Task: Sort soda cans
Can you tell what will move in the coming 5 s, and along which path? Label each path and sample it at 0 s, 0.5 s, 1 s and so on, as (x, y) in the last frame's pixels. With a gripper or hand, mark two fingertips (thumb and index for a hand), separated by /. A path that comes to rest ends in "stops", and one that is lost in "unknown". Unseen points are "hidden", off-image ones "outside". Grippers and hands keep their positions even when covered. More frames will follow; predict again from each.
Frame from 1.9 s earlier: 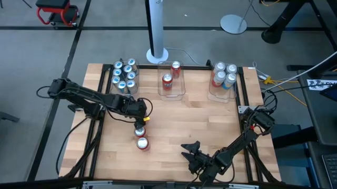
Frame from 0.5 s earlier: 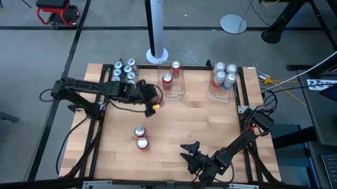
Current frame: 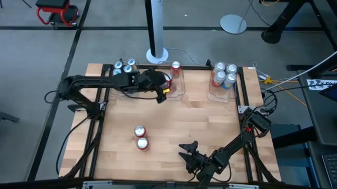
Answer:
red soda can: (163, 88) (170, 88) (167, 86) (164, 80) (163, 78) stops
red soda can: (167, 82) hidden hidden (166, 70) (166, 70) stops
hand on the right: outside outside (22, 118)/(26, 122) (45, 76)/(47, 81) (66, 32)/(66, 37) (83, 27)/(80, 32) (104, 25)/(100, 29) (137, 1)/(134, 5) outside (208, 13)/(204, 17) (255, 19)/(250, 23)
hand on the left: outside outside outside (141, 188)/(139, 184) (139, 187)/(137, 182) (137, 185)/(134, 180) (135, 183)/(131, 178) outside outside outside outside
robot's left gripper: (165, 79)/(169, 89) (173, 81)/(177, 90) (168, 79)/(172, 88) (164, 73)/(169, 81) (163, 70)/(167, 79) (160, 72)/(164, 80) (158, 67)/(163, 78) (153, 68)/(158, 80) (136, 101)/(134, 115) (135, 122)/(129, 136) (142, 128)/(134, 141)

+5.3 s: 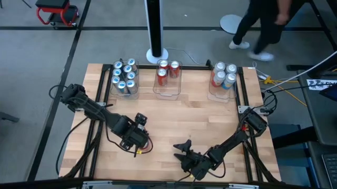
red soda can: (140, 132) (140, 132) (140, 131) (144, 121) (160, 93) (167, 78) (170, 79) stops
robot's left gripper: (143, 125)/(136, 137) (143, 125)/(136, 137) (143, 127)/(138, 137) (144, 116)/(141, 127) (158, 88)/(158, 100) (165, 70)/(168, 81) (167, 73)/(169, 82) (168, 75)/(170, 84) (170, 74)/(172, 84) (170, 71)/(172, 82) (170, 69)/(172, 80)

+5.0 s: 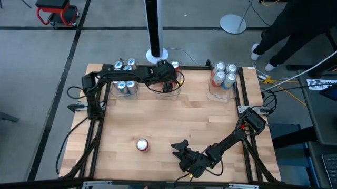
red soda can: (143, 145) (143, 145) (143, 145) (143, 145) (143, 145) (143, 145) (143, 145) (144, 146) (144, 148) (146, 139) (159, 100)
hand on the right: outside outside outside outside outside outside (281, 5)/(277, 7) (279, 8)/(276, 11) (279, 8)/(276, 12) (277, 9)/(274, 13) outside
robot's left gripper: (170, 69)/(172, 80) (164, 82)/(164, 96) (158, 107)/(154, 122) (143, 139)/(136, 153) (139, 148)/(131, 163) (142, 137)/(139, 152) (146, 139)/(143, 152) (146, 138)/(143, 151) (148, 140)/(145, 153) (151, 134)/(149, 145) (158, 95)/(160, 106)

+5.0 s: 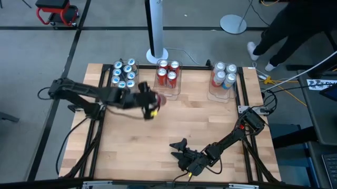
red soda can: (159, 100) (158, 83) (160, 83) (161, 86) stops
robot's left gripper: (158, 95)/(160, 106) (159, 73)/(164, 81) (160, 78)/(164, 85) (160, 81)/(165, 89) (160, 74)/(165, 84) (152, 79)/(154, 87) (139, 90)/(139, 92) (134, 95)/(134, 97) (137, 97)/(138, 98) (139, 100)/(139, 101) (138, 102)/(138, 103)
robot's right gripper: (172, 154)/(170, 146) (172, 154)/(170, 146) (172, 154)/(170, 146) (172, 154)/(170, 146) (172, 154)/(170, 146) (171, 152)/(170, 145) (164, 134)/(161, 129) (174, 115)/(173, 115) (188, 106)/(188, 105) (205, 103)/(205, 102) (211, 107)/(211, 106)

